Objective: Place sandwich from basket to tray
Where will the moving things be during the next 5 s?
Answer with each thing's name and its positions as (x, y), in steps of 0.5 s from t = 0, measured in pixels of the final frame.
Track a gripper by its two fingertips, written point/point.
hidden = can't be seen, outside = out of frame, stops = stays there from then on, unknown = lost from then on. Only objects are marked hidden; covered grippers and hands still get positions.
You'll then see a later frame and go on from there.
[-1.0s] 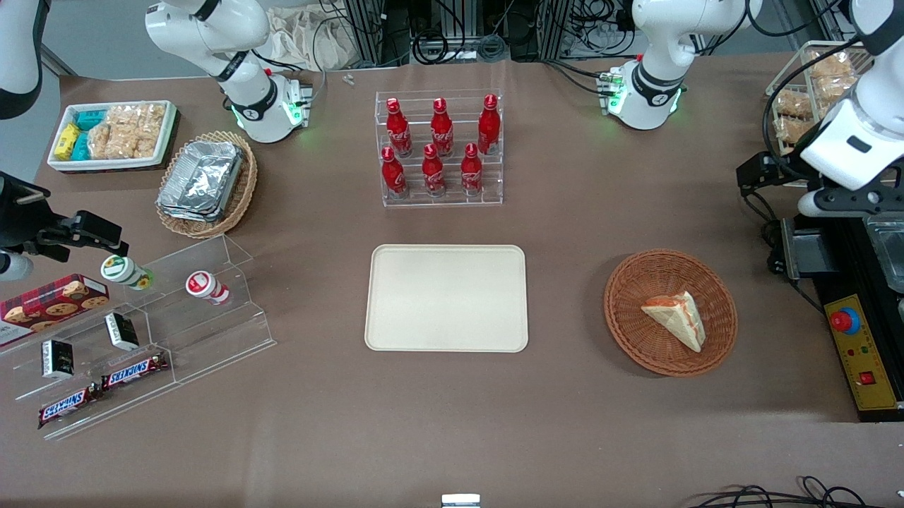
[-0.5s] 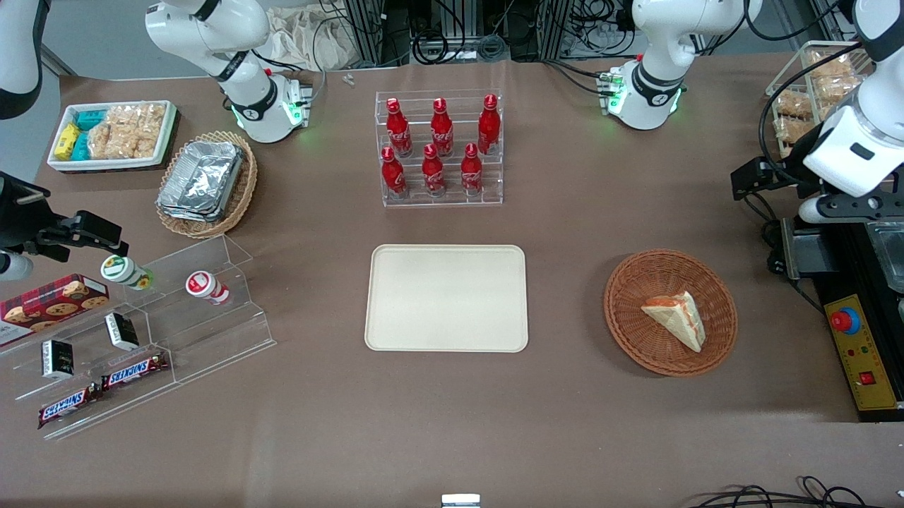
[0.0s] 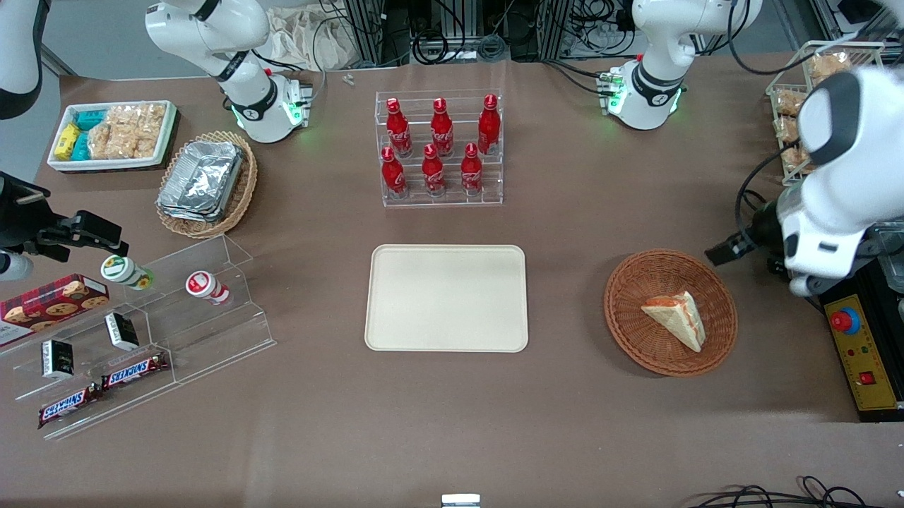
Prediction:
wrapped triangular sandwich: (677, 319) (677, 319) (677, 319) (677, 319) (677, 319) (675, 318) (645, 300) (614, 283) (563, 272) (516, 289) (513, 298)
gripper: (715, 263)/(753, 238) (685, 307)/(712, 281) (678, 318)/(693, 302) (695, 298)/(721, 272) (730, 278)/(762, 246) (682, 328)/(709, 300) (674, 332)/(690, 313) (685, 299)/(694, 291) (561, 267)/(571, 266) (514, 286)/(523, 286) (503, 294)/(529, 295)

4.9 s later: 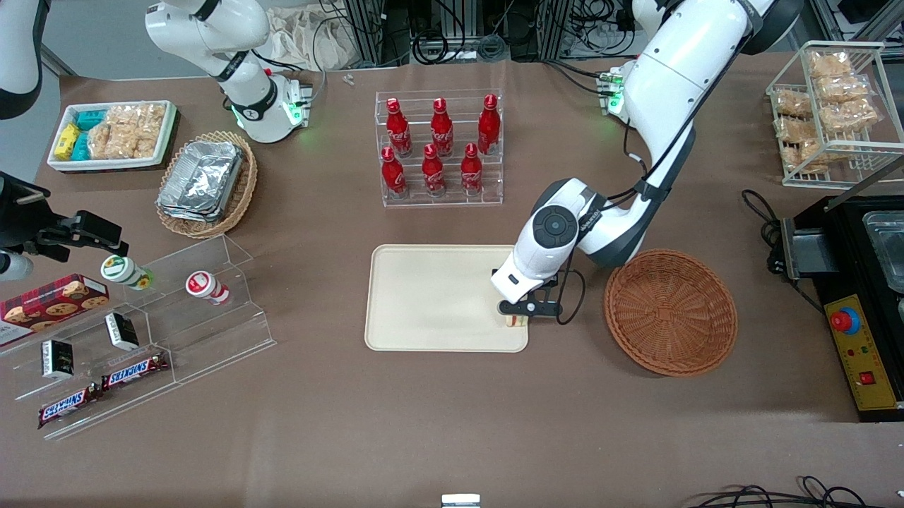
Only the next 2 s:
gripper: (506, 294)/(527, 294) (501, 298)/(542, 297) (574, 280)/(621, 271) (678, 221)/(732, 209) (742, 184)/(798, 177)

